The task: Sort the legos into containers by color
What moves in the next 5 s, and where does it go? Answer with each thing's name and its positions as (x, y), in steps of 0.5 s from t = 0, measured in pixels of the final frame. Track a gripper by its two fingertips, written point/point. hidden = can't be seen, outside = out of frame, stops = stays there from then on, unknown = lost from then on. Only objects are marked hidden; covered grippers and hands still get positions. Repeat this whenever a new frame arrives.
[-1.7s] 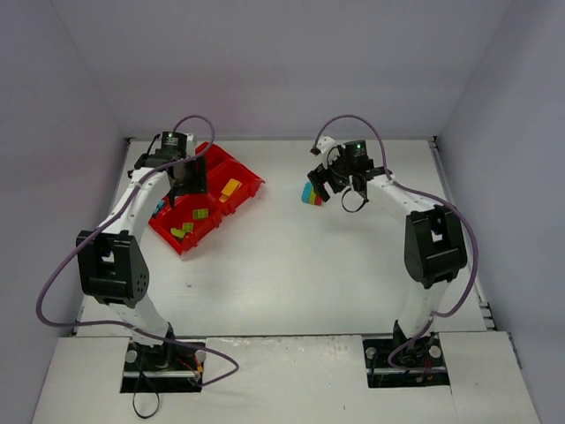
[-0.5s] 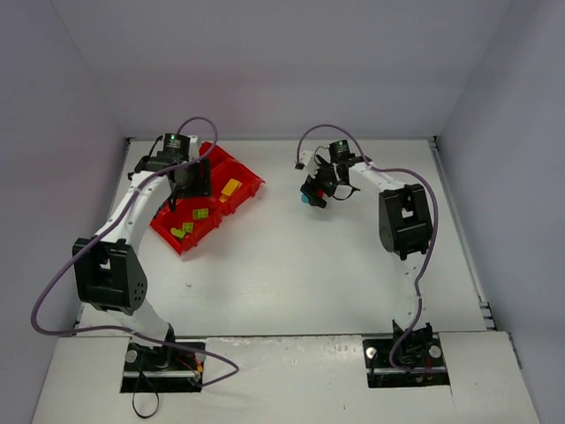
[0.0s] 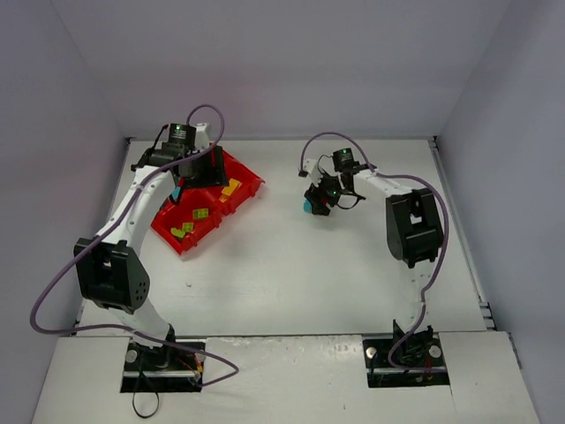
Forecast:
blue lego brick: (309, 202) (291, 191) (281, 192) (280, 193) (277, 192) (246, 185) (178, 171) (159, 183) (154, 200) hidden (154, 200)
red lego brick: (322, 203) (304, 197) (295, 198) (293, 198) (291, 197) (291, 198) (297, 201) (300, 202) (300, 201) stops
robot's left gripper: (208, 186)/(227, 184) (243, 183)/(259, 178) (265, 190)/(280, 185) (272, 191)/(284, 186) (280, 190)/(285, 188) (241, 178)/(245, 175) (172, 165)/(179, 164) (157, 179)/(169, 178) (190, 174)/(209, 171) (273, 184)/(287, 180) (285, 194)/(297, 189)
robot's right gripper: (313, 213)/(319, 198) (291, 205)/(299, 187) (283, 206)/(291, 188) (282, 204)/(290, 185) (283, 205)/(291, 186) (282, 208)/(289, 188) (288, 209)/(296, 190) (291, 210)/(299, 191) (291, 210)/(299, 191) (289, 205)/(298, 186) (289, 205)/(297, 186)

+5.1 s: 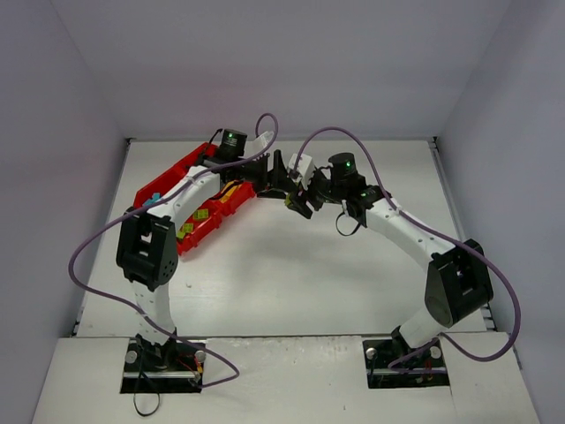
lime green lego brick: (291, 194) (292, 193) (294, 193) (292, 193) (289, 193) (288, 193) (290, 193) (289, 195) (271, 192) (224, 187) (186, 208)
robot's left gripper: (286, 195)/(297, 190) (290, 195)/(294, 193) (291, 194)/(295, 192) (287, 194)/(292, 192) (284, 194)/(288, 192) (284, 195)/(289, 193) (285, 195)/(290, 193) (286, 195)/(291, 193) (271, 193)/(276, 191) (211, 185)/(219, 184) (180, 204)/(189, 205)
robot's right gripper: (289, 205)/(297, 186) (289, 204)/(297, 185) (289, 207)/(303, 179) (291, 207)/(305, 181) (293, 208)/(305, 182) (292, 208)/(305, 181) (290, 207)/(303, 181) (291, 206)/(299, 188) (296, 212)/(304, 194) (301, 213)/(310, 195) (301, 213)/(310, 195)

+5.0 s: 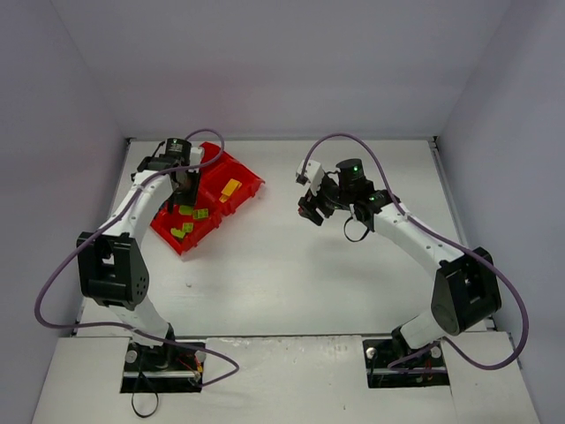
lime green lego brick: (186, 208) (185, 223) stops
red lego brick: (305, 204) (303, 199) (298, 194) (297, 195) (295, 196) (257, 169) (207, 159) (205, 163) stops
robot's left gripper: (180, 204)/(189, 205) (188, 196)/(210, 198) (265, 183)/(279, 177) (286, 194)/(299, 190) (298, 198)/(304, 196) (261, 176)/(269, 176) (205, 151)/(213, 152) (189, 156)/(209, 159) (164, 127)/(191, 127) (119, 164)/(154, 159) (101, 220)/(139, 207)
robot's right gripper: (301, 213)/(310, 195) (299, 207)/(308, 189) (294, 204)/(303, 185) (292, 205)/(300, 186) (291, 206)/(299, 187) (295, 205)/(311, 180) (303, 209)/(321, 186) (306, 209)/(327, 187) (340, 156)/(373, 149) (361, 144)/(398, 142) (365, 159)/(402, 158)

